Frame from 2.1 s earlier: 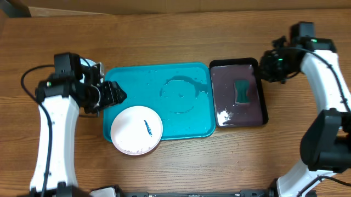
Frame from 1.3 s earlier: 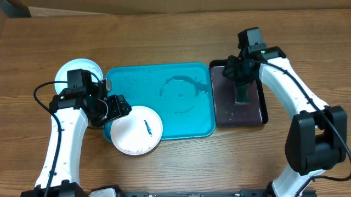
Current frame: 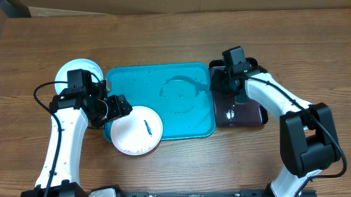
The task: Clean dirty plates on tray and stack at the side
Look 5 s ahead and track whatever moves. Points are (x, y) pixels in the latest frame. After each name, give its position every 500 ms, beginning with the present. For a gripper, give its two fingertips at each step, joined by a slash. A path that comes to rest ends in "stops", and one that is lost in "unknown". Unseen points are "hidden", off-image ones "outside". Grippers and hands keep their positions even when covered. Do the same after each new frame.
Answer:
white plate with blue smear: (137, 130) (137, 130) (137, 130) (141, 126) (146, 100) (162, 93) (168, 92) stops
robot's left gripper: (113, 116)/(131, 108) (93, 132)/(117, 117) (100, 143)/(113, 134) (119, 140)/(120, 140) (127, 112)/(127, 112) (143, 107)/(143, 107) (146, 102)/(146, 102) stops
robot's right gripper: (215, 85)/(216, 85) (232, 73)/(255, 82) (237, 73)/(261, 82) stops

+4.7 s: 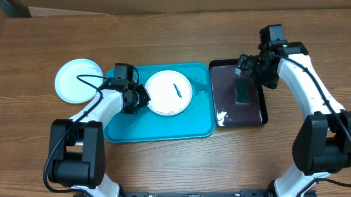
robot's right gripper: (237, 73)/(261, 82) (237, 73)/(261, 82) (237, 71)/(261, 80) (237, 87)/(251, 90) (235, 99)/(248, 100) (238, 106)/(247, 106) (231, 94)/(252, 95) (238, 99)/(244, 99) (237, 95)/(243, 95) (236, 91)/(242, 92) (233, 90)/(245, 90)

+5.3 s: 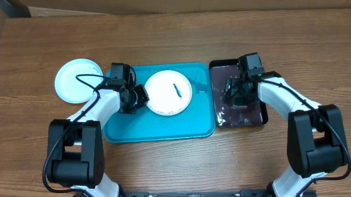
green sponge: (240, 96) (239, 95) (239, 94) (239, 89) (240, 83) (239, 82) (239, 83) (239, 85) (239, 84) (239, 83) (216, 73)
robot's right gripper: (228, 91)/(251, 92) (234, 95)/(249, 96) (234, 96)/(244, 97) (239, 100)/(239, 100) (242, 87)/(242, 87) (239, 87)/(240, 87) (238, 87)/(239, 87) (238, 90)/(238, 90) (238, 89)/(238, 89) (238, 87)/(239, 87) (208, 74)/(208, 74)

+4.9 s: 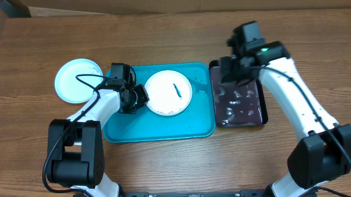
green sponge: (227, 70) (175, 83) hidden hidden hidden hidden hidden hidden hidden hidden hidden
robot's right gripper: (222, 74)/(222, 74) (180, 83)/(180, 83) (183, 89)/(183, 89) (182, 91)/(186, 89) (179, 92)/(188, 87) (181, 91)/(186, 89) (180, 93)/(188, 88) (183, 91)/(183, 91) (183, 91)/(183, 91) (179, 92)/(179, 92) (167, 96)/(167, 96)

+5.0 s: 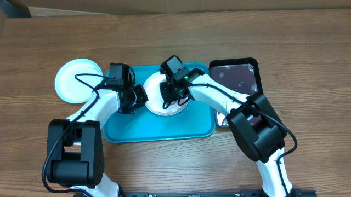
green sponge: hidden (165, 82) (171, 82) (172, 85) (165, 91) (165, 90) (163, 92) (159, 95) (156, 99) (166, 94) (173, 89)
robot's right gripper: (167, 96)/(167, 96) (167, 85)/(167, 85) (174, 82)/(174, 82) (174, 88)/(174, 88) (164, 96)/(164, 96) (167, 91)/(167, 91) (163, 94)/(163, 94) (158, 96)/(158, 96) (157, 102)/(157, 102) (168, 97)/(169, 97) (176, 92)/(176, 92)

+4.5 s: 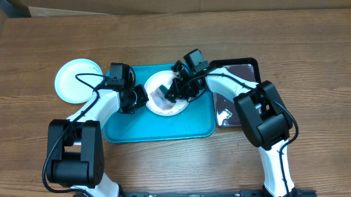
white plate with blue smear: (167, 93) (168, 93) (168, 93) (168, 93) (168, 93) (168, 93) (168, 93) (172, 93) (173, 92) (169, 79) (191, 70)
green sponge: (166, 94) (173, 89) (181, 85) (207, 76) (237, 89) (236, 92) stops
robot's left gripper: (145, 101)/(145, 101) (145, 101)/(146, 101) (146, 101)/(146, 101) (146, 101)/(146, 101) (146, 101)/(146, 101) (145, 102)/(147, 100) (147, 102)/(150, 100) (149, 100)/(149, 100) (149, 97)/(149, 97) (145, 81)/(145, 81) (162, 66)/(162, 66)
robot's right gripper: (168, 97)/(169, 97) (176, 92)/(176, 92) (185, 87)/(185, 87) (211, 79)/(211, 79) (239, 88)/(239, 88) (232, 95)/(249, 95) (260, 75)/(285, 83) (266, 75)/(291, 84) stops

